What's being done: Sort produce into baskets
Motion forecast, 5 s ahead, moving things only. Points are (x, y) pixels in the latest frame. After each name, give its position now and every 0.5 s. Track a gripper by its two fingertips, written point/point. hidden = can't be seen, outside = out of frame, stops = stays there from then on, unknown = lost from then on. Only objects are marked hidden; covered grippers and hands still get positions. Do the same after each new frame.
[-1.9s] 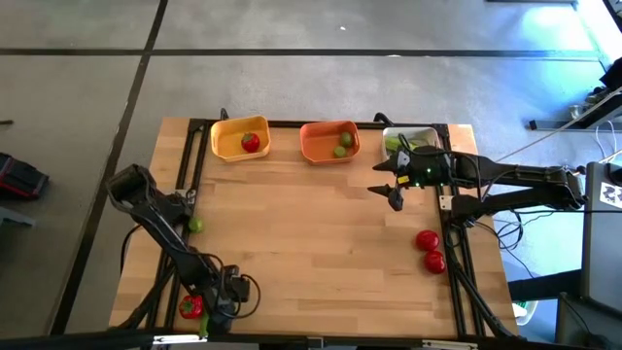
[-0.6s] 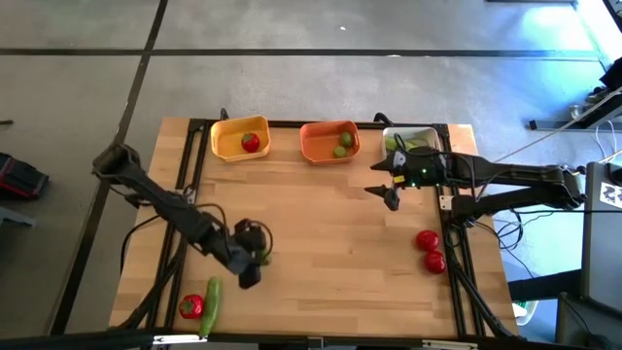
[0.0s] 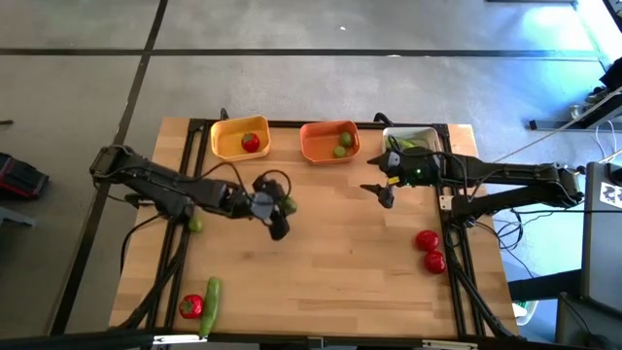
green lime: (289, 205) (297, 183) (308, 162) (310, 142) (314, 143) (314, 150) (315, 155) stops
robot's left gripper: (291, 200)/(295, 210) (299, 177)/(304, 187) (313, 157)/(318, 166) (311, 138)/(317, 146) (314, 139)/(320, 146) (312, 136)/(322, 148) (309, 135)/(319, 149) (312, 160)/(319, 178) (310, 190)/(314, 208) (281, 226)/(285, 244) (248, 253)/(255, 270)
robot's right gripper: (361, 184)/(368, 163) (362, 180)/(369, 157) (363, 180)/(369, 157) (363, 179)/(369, 156) (364, 180)/(369, 157) (364, 180)/(369, 156) (364, 180)/(369, 157) (364, 180)/(370, 157) (364, 190)/(367, 167) (365, 200)/(367, 178) (364, 201)/(367, 179)

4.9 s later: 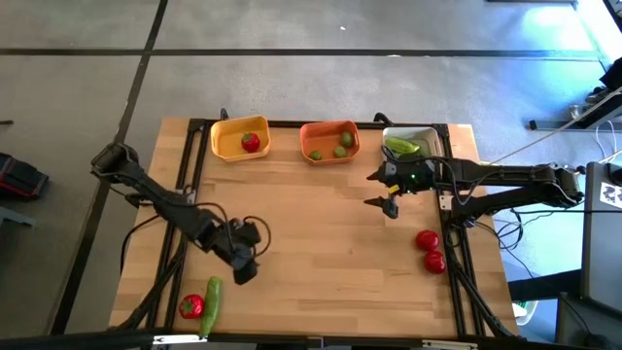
green cucumber: (210, 307) (210, 307) (210, 307) (212, 308) (211, 308) (215, 306) (232, 286) (255, 260) (280, 231) (300, 209) (315, 198)
robot's left gripper: (253, 247)/(259, 265) (227, 275)/(238, 289) (209, 287)/(226, 295) (208, 282)/(225, 291) (214, 282)/(223, 288) (220, 281)/(227, 287) (242, 263)/(248, 270) (261, 236)/(266, 244) (288, 211)/(292, 220) (306, 190)/(310, 200) (319, 181)/(322, 191)
robot's right gripper: (365, 201)/(367, 180) (364, 200)/(366, 179) (364, 200)/(367, 179) (364, 200)/(366, 179) (364, 201)/(367, 179) (364, 201)/(367, 179) (364, 201)/(367, 179) (364, 201)/(367, 179) (364, 200)/(366, 179) (360, 199)/(363, 177) (354, 202)/(355, 181)

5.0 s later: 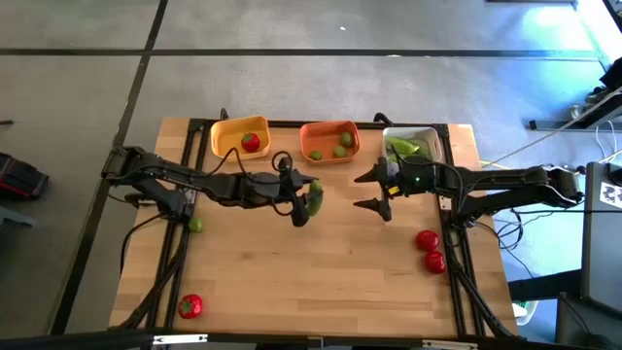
green cucumber: (315, 198) (322, 202) (328, 199) (328, 198) (328, 196) (345, 183) (380, 155) (392, 143) stops
robot's left gripper: (319, 181)/(322, 191) (327, 186)/(329, 196) (331, 183)/(334, 193) (331, 182)/(334, 193) (331, 179)/(335, 194) (321, 178)/(326, 197) (306, 187)/(312, 204) stops
robot's right gripper: (354, 202)/(355, 181) (351, 205)/(350, 185) (332, 214)/(331, 193) (322, 203)/(322, 190) (322, 199)/(322, 191) (339, 184)/(341, 175) (381, 153)/(386, 145) (396, 139)/(402, 132) (397, 146)/(399, 138) (403, 151)/(406, 142) (400, 146)/(408, 130)

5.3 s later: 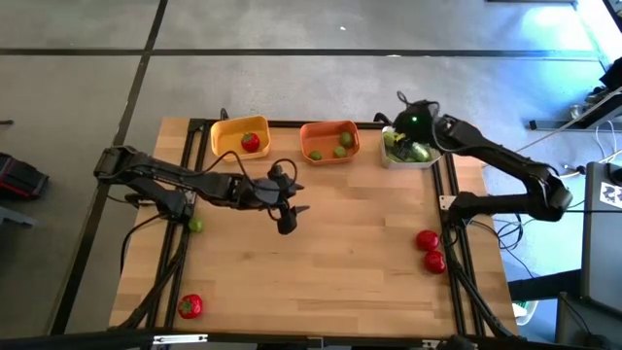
robot's left gripper: (304, 189)/(309, 207) (277, 227)/(278, 245) (232, 243)/(236, 260) (212, 212)/(216, 229) (211, 209)/(214, 227) (202, 209)/(204, 226) (201, 210)/(201, 228) (197, 212)/(196, 230) (197, 218)/(195, 235) (193, 222)/(191, 234) (217, 220)/(215, 231)
robot's right gripper: (396, 135)/(406, 120) (366, 168)/(370, 151) (357, 195)/(356, 175) (352, 197)/(351, 178) (353, 197)/(352, 178) (353, 198)/(352, 178) (353, 198)/(352, 178) (353, 197)/(352, 178) (353, 197)/(353, 178) (355, 199)/(355, 180) (374, 207)/(376, 190)

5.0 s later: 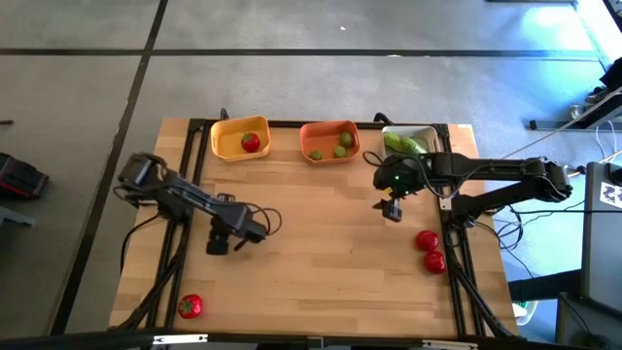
green lime: hidden (275, 201) (287, 187) (305, 165) (318, 142) (328, 138) stops
robot's left gripper: (217, 220)/(215, 231) (261, 206)/(264, 216) (293, 180)/(298, 189) (308, 163)/(314, 171) (319, 139)/(326, 146) (317, 134)/(328, 145) (317, 145)/(326, 160) (306, 183)/(310, 203) (280, 219)/(282, 239) (242, 252)/(247, 271) (209, 278)/(217, 295)
robot's right gripper: (374, 207)/(376, 190) (373, 197)/(378, 181) (373, 190)/(379, 173) (367, 187)/(373, 170) stops

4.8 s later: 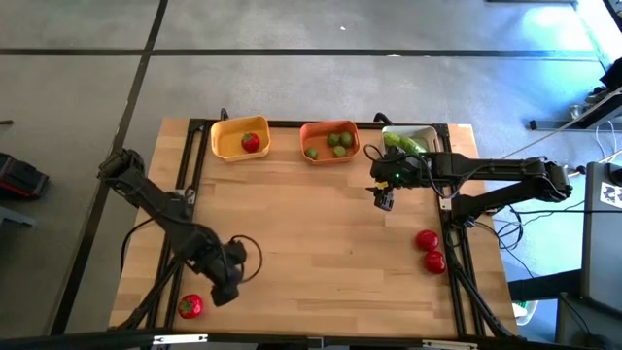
red tomato: (190, 306) (190, 306) (190, 306) (190, 306) (190, 306) hidden hidden (226, 259) (233, 218) (242, 170) (248, 143)
robot's left gripper: (222, 268)/(228, 286) (205, 285)/(215, 301) (208, 282)/(219, 301) (188, 292)/(203, 315) (186, 299)/(203, 320) (180, 295)/(192, 320) (182, 297)/(188, 314) (201, 272)/(208, 287) (229, 211)/(242, 224) (221, 169)/(236, 179) (230, 144)/(245, 151)

